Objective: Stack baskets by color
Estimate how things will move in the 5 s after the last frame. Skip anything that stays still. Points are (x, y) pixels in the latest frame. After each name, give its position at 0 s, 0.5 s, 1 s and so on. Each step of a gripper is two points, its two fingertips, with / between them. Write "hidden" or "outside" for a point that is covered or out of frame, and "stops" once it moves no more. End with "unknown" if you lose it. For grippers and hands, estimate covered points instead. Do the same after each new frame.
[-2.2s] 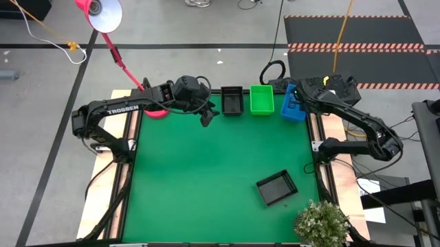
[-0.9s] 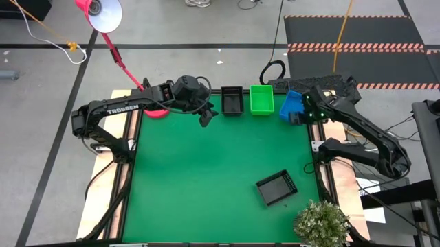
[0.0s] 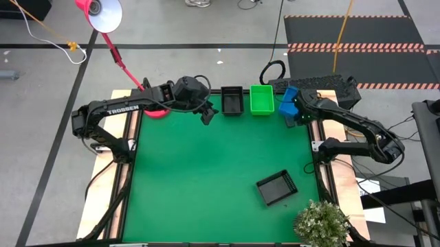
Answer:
black plastic basket: (277, 188) (277, 188) (277, 188) (277, 188) (277, 188) (277, 188) (277, 188) (277, 188) (277, 188) (277, 188) (274, 175)
robot's left gripper: (213, 105)/(218, 111) (214, 107)/(219, 114) (213, 107)/(219, 113) (215, 111)/(221, 117) (218, 126)/(223, 133) (219, 130)/(223, 138) (221, 136)/(224, 145) (245, 144)/(249, 155) (260, 155)/(266, 168) (266, 168)/(270, 179) (267, 173)/(270, 179)
robot's right gripper: (298, 120)/(298, 120) (298, 117)/(298, 117) (294, 118)/(294, 118) (299, 117)/(299, 117) (294, 115)/(294, 115) (293, 114)/(293, 114) (293, 131)/(293, 131) (292, 125)/(292, 125) (296, 122)/(296, 122) stops

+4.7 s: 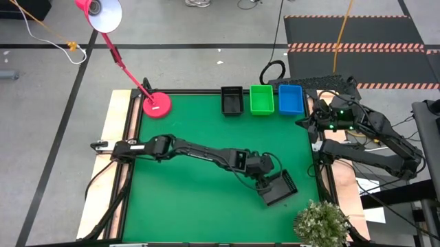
black plastic basket: (277, 188) (272, 166) (267, 145) (262, 123) (247, 97) (238, 91) (234, 96) (232, 98) stops
robot's left gripper: (268, 171)/(271, 181) (268, 175)/(268, 176) (268, 162)/(268, 162) (253, 118)/(253, 118) (231, 86)/(232, 86) (225, 87)/(225, 87) (223, 94)/(223, 94) (221, 94)/(223, 94) (221, 91)/(227, 92) (222, 84)/(225, 87) (223, 113)/(223, 113)
robot's right gripper: (294, 122)/(294, 122) (295, 122)/(295, 122) (295, 122)/(295, 122) (294, 119)/(294, 119) (294, 117)/(294, 117) (294, 114)/(294, 114) (294, 112)/(294, 112) (294, 107)/(294, 107) (286, 108)/(286, 108) (280, 100)/(280, 100) (283, 112)/(283, 112)

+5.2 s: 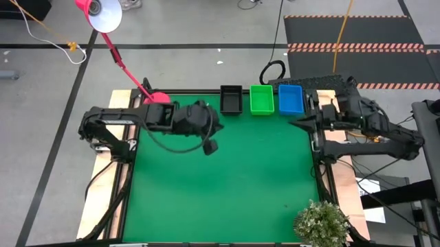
robot's left gripper: (224, 126)/(224, 126) (189, 144)/(189, 144) (171, 135)/(171, 136) (169, 141)/(169, 142) (167, 143)/(168, 144) (168, 145)/(168, 145) (169, 144)/(169, 144) (171, 145)/(171, 145) (178, 151)/(178, 151) (176, 150)/(176, 150) (171, 147)/(171, 147)
robot's right gripper: (287, 120)/(287, 120) (287, 138)/(287, 138) (278, 145)/(278, 145) (274, 146)/(274, 146) (275, 146)/(275, 146) (274, 152)/(274, 152) stops

